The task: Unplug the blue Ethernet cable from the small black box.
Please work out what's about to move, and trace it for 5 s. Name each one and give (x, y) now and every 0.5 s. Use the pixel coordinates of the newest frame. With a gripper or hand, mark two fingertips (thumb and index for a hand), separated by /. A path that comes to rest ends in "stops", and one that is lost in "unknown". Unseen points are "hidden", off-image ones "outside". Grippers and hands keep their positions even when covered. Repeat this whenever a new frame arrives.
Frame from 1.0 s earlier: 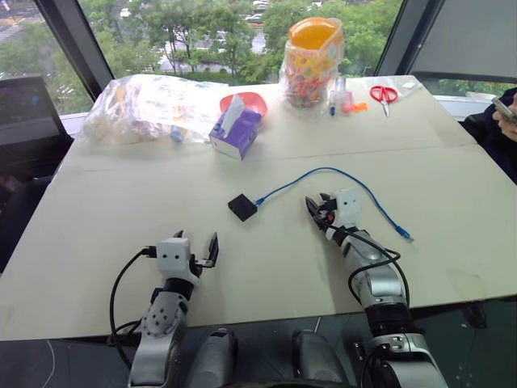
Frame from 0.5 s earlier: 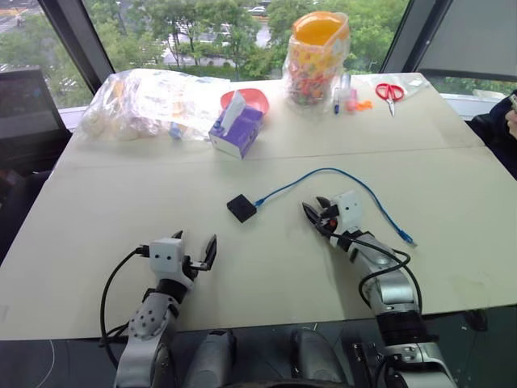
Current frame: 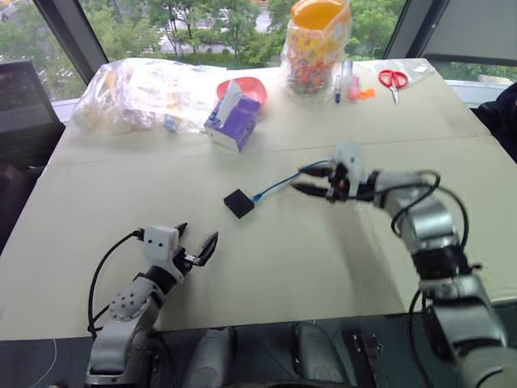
small black box: (239, 204) (232, 204) (229, 201) (227, 199) (217, 175) (216, 170) (212, 171) (213, 175) (212, 178) (216, 192) (217, 187)
blue Ethernet cable: (339, 177) (333, 173) (329, 171) (327, 171) (318, 163) (317, 165) (315, 168) (317, 170) (317, 170) (323, 176) (323, 178)
left gripper: (187, 223)/(218, 232) (180, 210)/(209, 222) (178, 215)/(206, 226) (172, 216)/(203, 226) (179, 193)/(207, 205) (191, 181)/(218, 193) (204, 171)/(229, 184) (213, 172)/(222, 181) (212, 175)/(221, 183) (220, 187)/(223, 196) (221, 183)/(223, 192)
right gripper: (290, 185)/(298, 170) (264, 202)/(259, 184) (248, 206)/(242, 192) (244, 200)/(241, 192) (232, 177)/(230, 172) (232, 170)/(230, 164) (229, 171)/(227, 165) (230, 174)/(229, 167) (229, 186)/(226, 162) (248, 181)/(246, 153) (250, 197)/(242, 172)
human hand: outside (513, 96)/(515, 106) (509, 91)/(506, 99) (505, 89)/(502, 97) (509, 92)/(506, 99) (507, 91)/(503, 99) (504, 89)/(499, 99) stops

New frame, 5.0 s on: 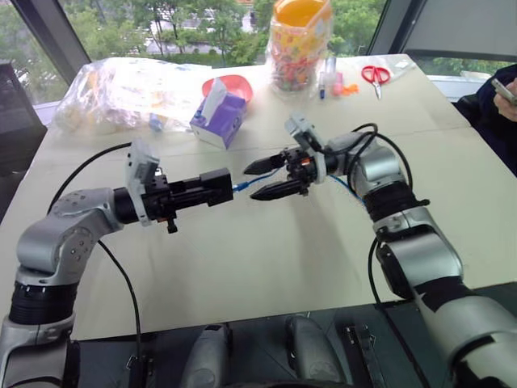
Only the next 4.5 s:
small black box: (217, 187) (216, 179) (219, 185) (220, 190) (218, 190) (211, 191) (230, 168) (247, 177) (249, 184) (246, 183)
blue Ethernet cable: (323, 178) (323, 176) (325, 179) (326, 180) (325, 180) (344, 176) (372, 176) (386, 179) stops
left gripper: (221, 183)/(223, 192) (220, 176)/(222, 185) (223, 182)/(225, 191) (224, 186)/(226, 196) (222, 186)/(224, 196) (215, 186)/(217, 196) (232, 163)/(236, 172) (248, 173)/(253, 181) (236, 184)/(250, 199) (219, 190)/(241, 209)
right gripper: (250, 197)/(242, 172) (240, 202)/(238, 175) (237, 196)/(238, 183) (238, 196)/(238, 189) (235, 196)/(236, 190) (262, 182)/(262, 176) (298, 168)/(298, 164) (305, 164)/(305, 160) (300, 165)/(308, 158) (296, 167)/(312, 155)
human hand: (507, 86)/(497, 99) (507, 87)/(498, 99) (498, 91)/(487, 104) (493, 97)/(479, 108) (500, 93)/(488, 104) (502, 91)/(491, 103) (502, 91)/(492, 103) (501, 91)/(489, 103) (495, 88)/(484, 101) (490, 86)/(479, 99)

